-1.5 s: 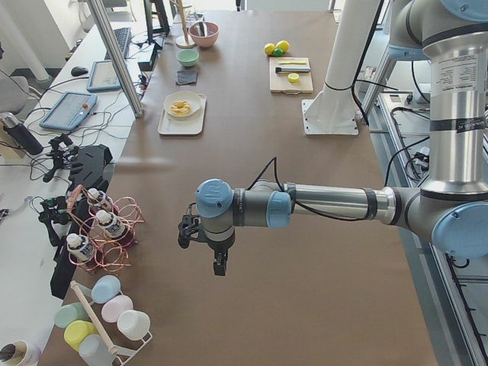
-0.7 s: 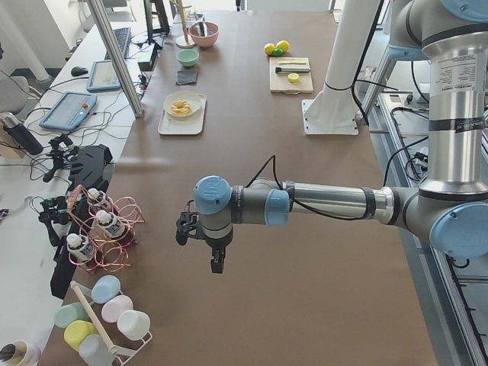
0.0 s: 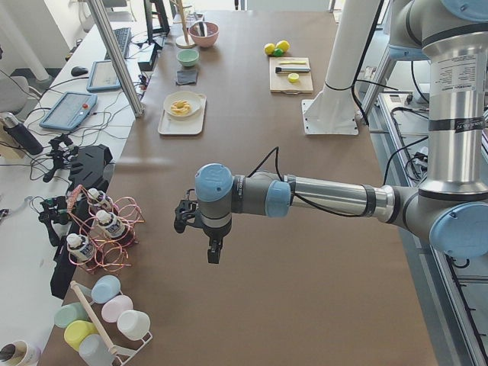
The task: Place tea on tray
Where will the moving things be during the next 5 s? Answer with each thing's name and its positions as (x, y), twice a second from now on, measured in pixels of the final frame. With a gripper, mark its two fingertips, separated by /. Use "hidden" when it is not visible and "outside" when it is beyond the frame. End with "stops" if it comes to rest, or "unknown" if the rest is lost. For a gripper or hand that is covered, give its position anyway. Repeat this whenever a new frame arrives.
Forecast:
robot's left gripper: (216, 260)/(221, 233) (212, 253)/(219, 227) (197, 250)/(206, 224) (187, 247)/(198, 221) (175, 238)/(188, 213) (143, 241)/(156, 216) (122, 232)/(132, 208) (109, 227)/(118, 204) (106, 224)/(113, 202) (101, 228)/(108, 206) (99, 228)/(104, 210)
robot's right gripper: (235, 10)/(235, 2) (234, 8)/outside (234, 8)/outside (236, 11)/(234, 2) (235, 13)/(232, 6) (226, 20)/(223, 13) (219, 25)/(217, 18) stops

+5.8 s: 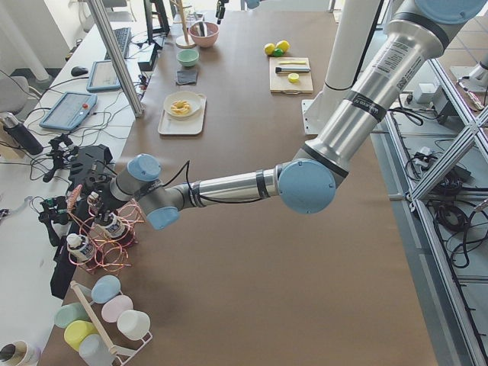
tea bottle with white cap: (115, 228) (115, 228) (115, 227) (116, 226) (124, 211) (133, 195) (164, 158) (196, 120) (214, 110) (229, 104) (234, 103)
robot's left gripper: (95, 221)/(99, 207) (96, 221)/(100, 208) (98, 221)/(101, 210) (91, 216)/(94, 208) (76, 201)/(79, 191) (100, 184)/(103, 174) (154, 146)/(158, 139) (181, 105)/(185, 100) (211, 88)/(215, 84) (224, 86)/(227, 82) (230, 87)/(233, 83)
robot's right gripper: (216, 25)/(214, 18) (216, 25)/(215, 18) (216, 25)/(214, 18) (216, 25)/(214, 19) (216, 25)/(215, 19) (216, 25)/(215, 19) (217, 29)/(214, 22) (214, 37)/(209, 31) (213, 42)/(206, 38) stops

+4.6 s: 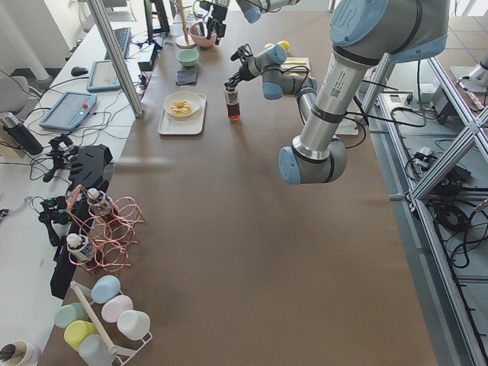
robot's left gripper: (226, 87)/(229, 83) (230, 87)/(234, 83) (229, 85)/(238, 74) (218, 92)/(228, 78) (204, 145)/(212, 125) (209, 214)/(219, 193) (213, 226)/(222, 204) (215, 228)/(225, 206) (218, 230)/(228, 208) stops
robot's right gripper: (214, 46)/(206, 41) (214, 46)/(207, 41) (215, 46)/(207, 41) (215, 54)/(208, 49) (228, 65)/(220, 61) (244, 78)/(236, 72) (241, 84)/(234, 75) (239, 87)/(233, 77) (240, 90)/(234, 80) stops

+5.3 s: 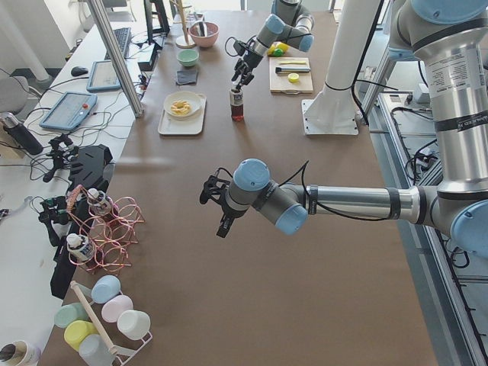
tea bottle with white cap: (237, 103) (237, 103) (235, 101) (232, 99) (215, 101) (188, 106) (180, 110) stops
robot's left gripper: (221, 232)/(230, 210) (220, 232)/(230, 209) (220, 231)/(230, 209) (220, 231)/(230, 209) (225, 237)/(235, 214) (234, 259)/(239, 232) (239, 267)/(242, 240) (240, 268)/(243, 241) (241, 268)/(243, 241) (241, 268)/(243, 240) (249, 268)/(250, 240)
robot's right gripper: (235, 89)/(231, 82) (233, 90)/(230, 83) (233, 89)/(231, 85) (224, 81)/(222, 78) (193, 81)/(193, 77) (173, 90)/(173, 86) (168, 97)/(168, 93) (170, 100)/(170, 96) (170, 101)/(170, 95) (166, 94)/(167, 84) (171, 70)/(172, 60)

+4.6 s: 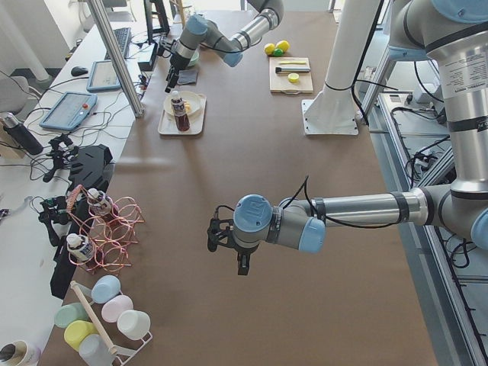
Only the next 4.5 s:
robot's left gripper: (242, 267)/(244, 240) (248, 268)/(250, 241) (221, 267)/(229, 241) (210, 261)/(220, 234) (216, 264)/(225, 237) (223, 270)/(230, 243) (226, 272)/(233, 244) stops
robot's right gripper: (165, 89)/(166, 79) (174, 64)/(175, 54) (197, 36)/(195, 27) (227, 18)/(223, 9) (241, 6)/outside (243, 8)/(240, 1) (242, 6)/outside (241, 4)/outside stops

